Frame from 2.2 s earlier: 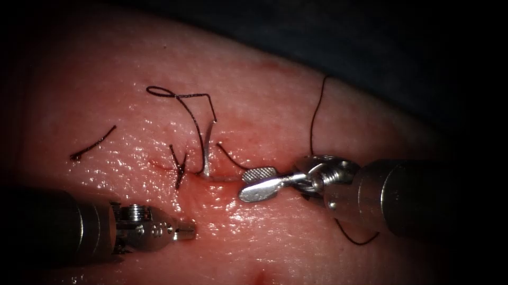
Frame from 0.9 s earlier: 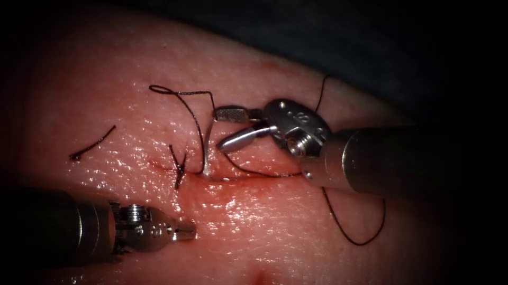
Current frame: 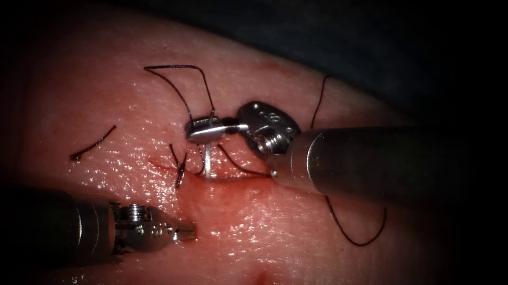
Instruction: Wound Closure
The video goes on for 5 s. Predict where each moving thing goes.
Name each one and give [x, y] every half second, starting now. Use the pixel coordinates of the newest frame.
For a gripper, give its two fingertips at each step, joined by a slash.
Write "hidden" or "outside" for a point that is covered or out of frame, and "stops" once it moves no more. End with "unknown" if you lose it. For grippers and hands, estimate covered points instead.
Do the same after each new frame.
curved suture needle: [208, 152] [215, 154] [221, 164] [227, 174] [225, 185] [221, 197] [217, 208] [213, 218] [192, 238] [185, 244] [193, 234]
black suture thread: [184, 103] [194, 99] [206, 108] [217, 117] [219, 126] [217, 135] [216, 144] [218, 149] [202, 159] [196, 162] [200, 151]
left gripper: [195, 227]/[194, 236] [196, 229]/[195, 238] [191, 231]/[190, 240] [185, 232]/[185, 241] [181, 238]/[181, 247] [177, 245]/[178, 254] [173, 252]/[174, 261] [169, 258]/[170, 267] [171, 254]/[172, 263] [170, 254]/[170, 263] [178, 246]/[178, 255]
right gripper: [186, 127]/[187, 138] [194, 133]/[194, 138] [203, 143]/[202, 147] [212, 152]/[210, 157] [211, 163]/[209, 168] [207, 174]/[205, 179] [204, 183]/[202, 189] [202, 190]/[200, 194] [183, 207]/[181, 211] [176, 212]/[174, 217] [183, 203]/[179, 209]

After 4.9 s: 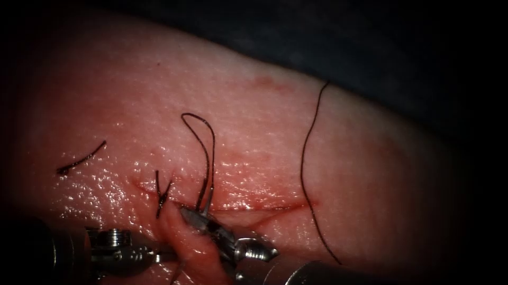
curved suture needle: [191, 239] [200, 214] [207, 188] [210, 171] [210, 173] [211, 176] [211, 179] [207, 180] [198, 175] [189, 171] [174, 168]
black suture thread: [202, 155] [192, 132] [186, 113] [186, 105] [188, 106] [191, 111] [194, 116] [195, 121] [195, 128] [195, 135] [201, 154]
left gripper: [176, 249]/[176, 259] [185, 233]/[185, 242] [195, 214]/[195, 223] [204, 194]/[202, 211] [210, 186]/[207, 213] [218, 189]/[215, 211] [225, 191]/[224, 209] [226, 189]/[225, 202] [217, 180]/[215, 189] [208, 170]/[206, 176] [191, 158]/[188, 163]
right gripper: [182, 207]/[179, 211] [186, 191]/[178, 201] [204, 168]/[194, 181] [239, 140]/[230, 152] [254, 127]/[245, 140] [251, 131]/[244, 146] [249, 135]/[243, 152] [242, 147]/[239, 168] [231, 169]/[229, 197] [220, 191]/[220, 227] [215, 204]/[214, 243]

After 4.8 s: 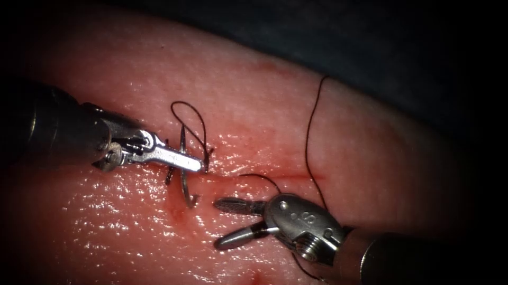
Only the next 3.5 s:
curved suture needle: [183, 169] [166, 152] [139, 109] hidden hidden hidden hidden [139, 121]
black suture thread: [195, 139] [204, 160] [189, 146] [164, 121] [168, 111] [172, 113] [175, 119] [178, 125]
left gripper: [202, 164]/[200, 169] [180, 139]/[175, 149] [158, 102]/[154, 124] outside outside outside outside [167, 180]/[166, 200]

